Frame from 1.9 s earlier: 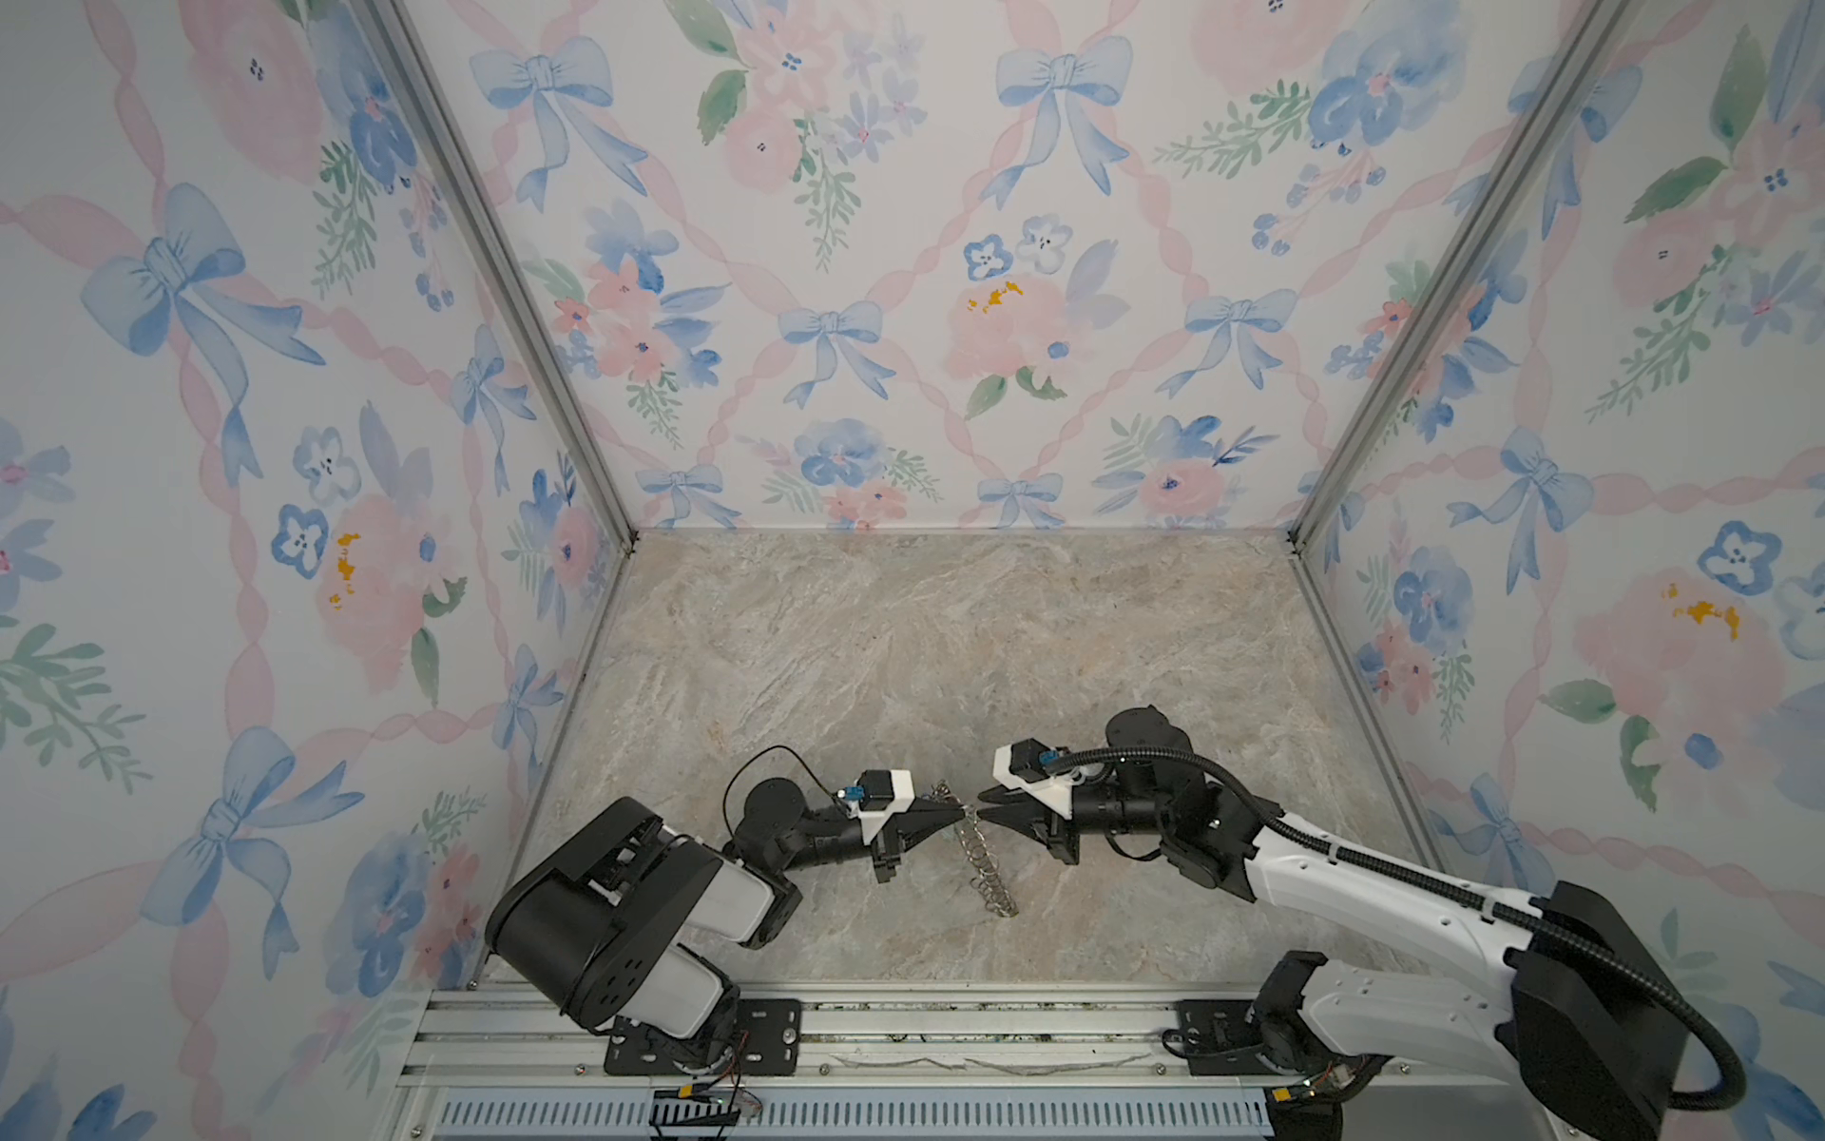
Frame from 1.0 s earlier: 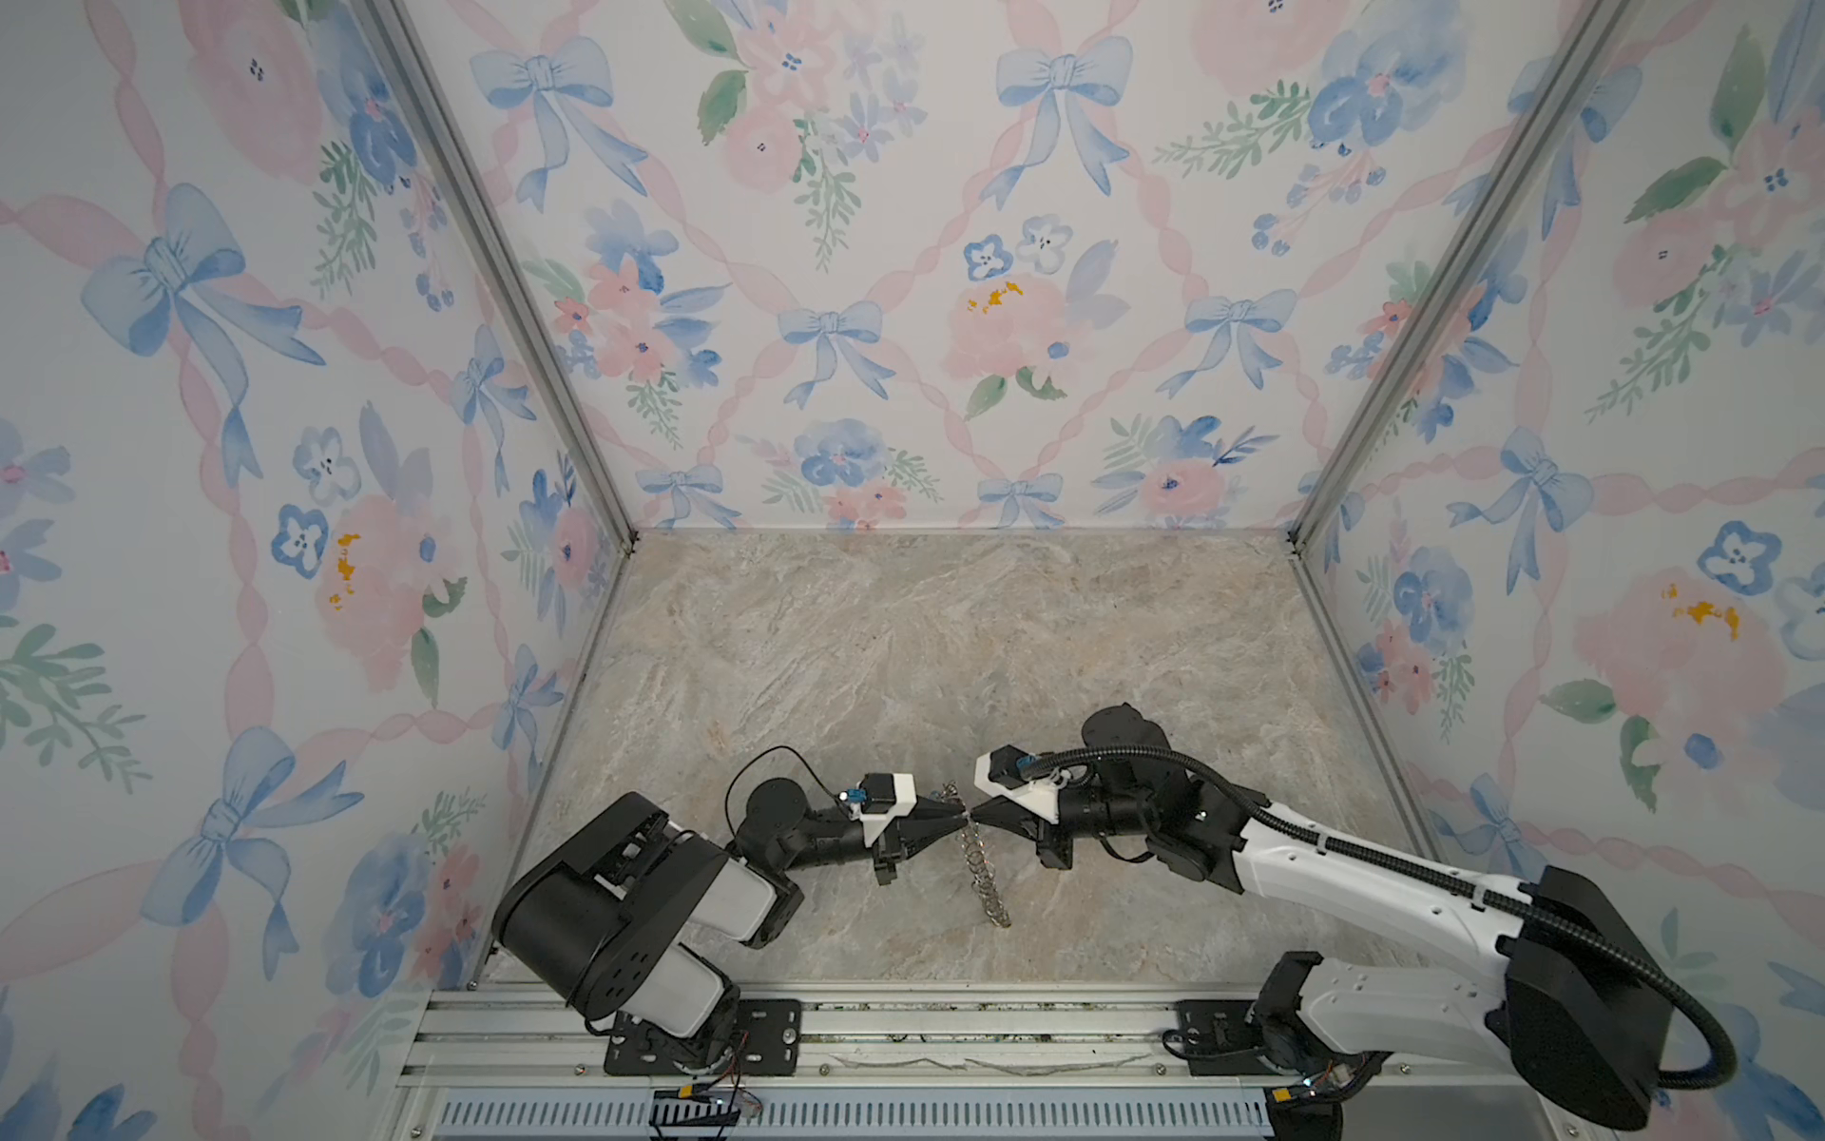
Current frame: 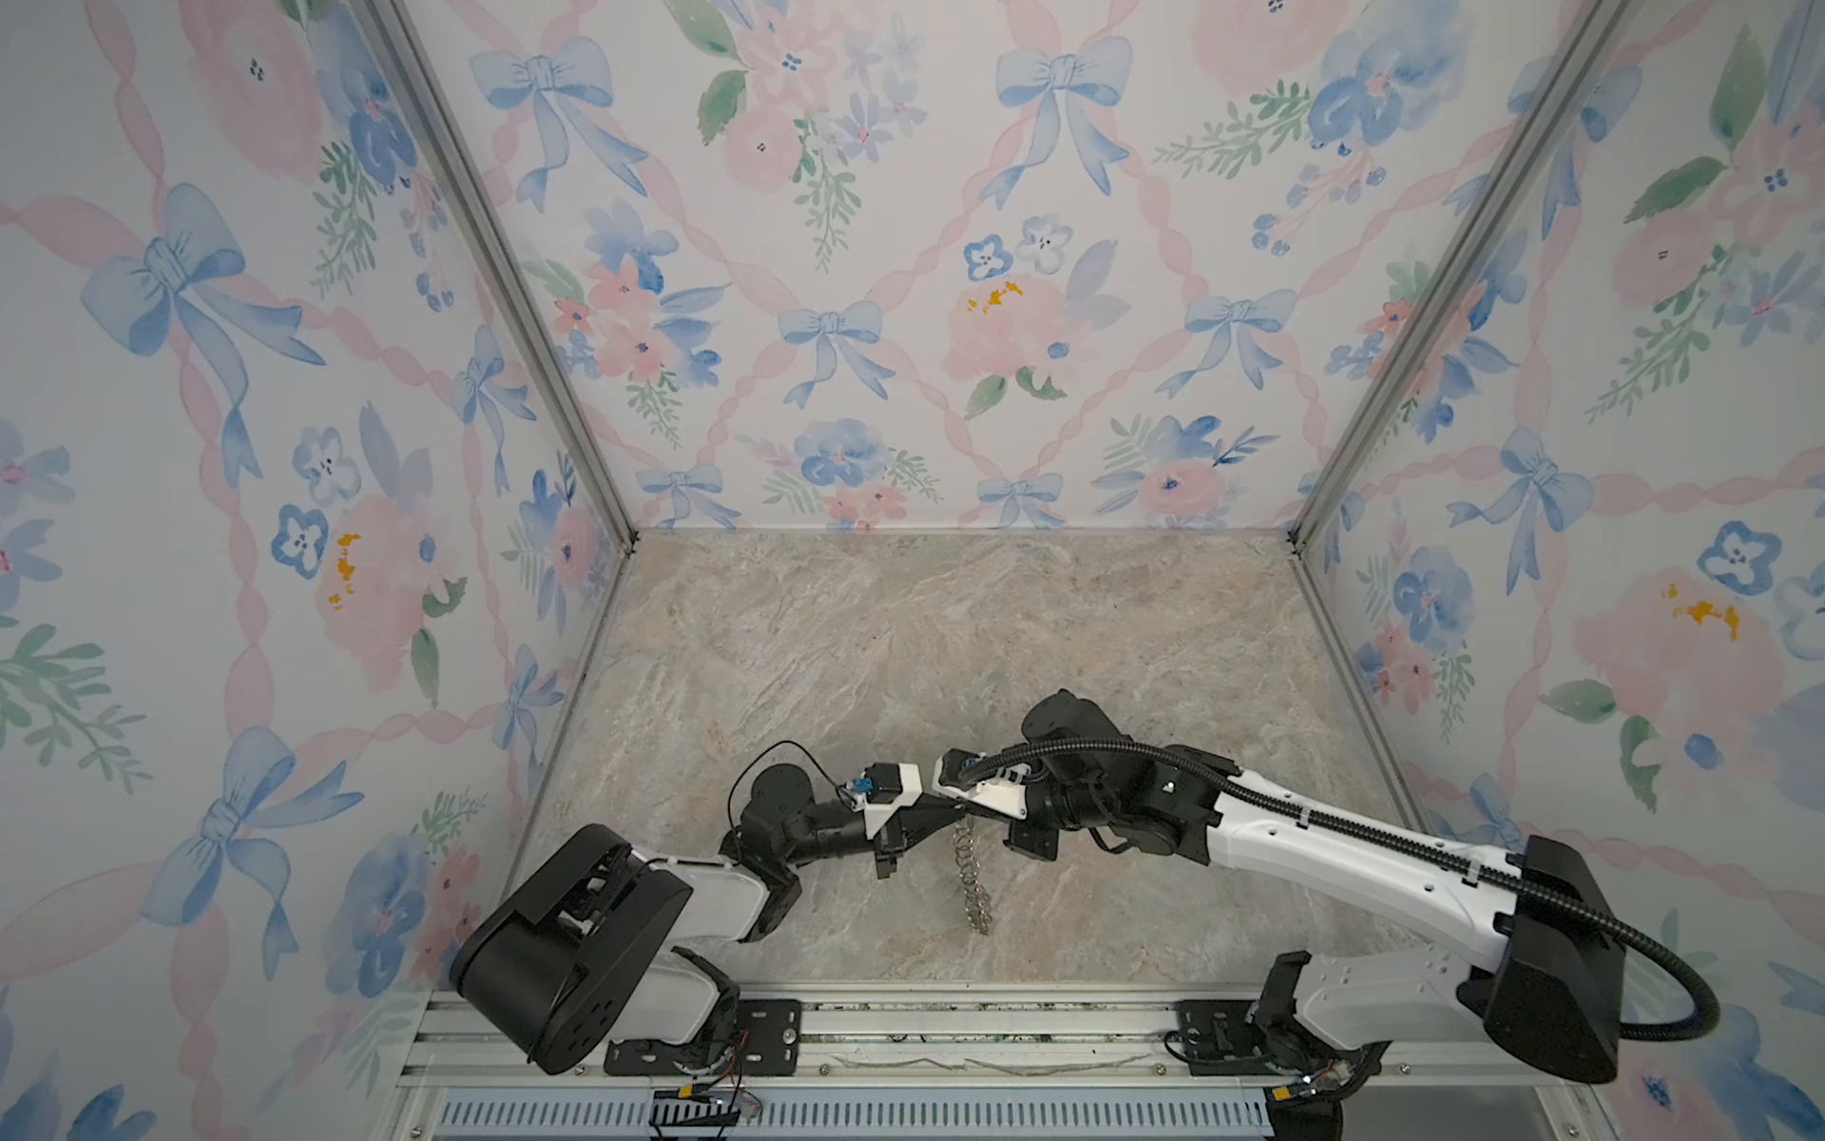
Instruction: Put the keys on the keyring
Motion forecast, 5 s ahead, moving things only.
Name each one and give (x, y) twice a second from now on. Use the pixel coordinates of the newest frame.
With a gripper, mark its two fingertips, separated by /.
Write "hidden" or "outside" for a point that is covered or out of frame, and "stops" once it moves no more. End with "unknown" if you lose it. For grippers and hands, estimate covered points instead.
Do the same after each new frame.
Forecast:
robot's right gripper: (969, 810)/(969, 810) (969, 811)/(970, 800) (979, 804)/(981, 792) (973, 804)/(976, 793) (967, 794)/(967, 794) (959, 807)/(962, 798) (991, 776)/(995, 763) (980, 801)/(984, 786) (975, 814)/(977, 803) stops

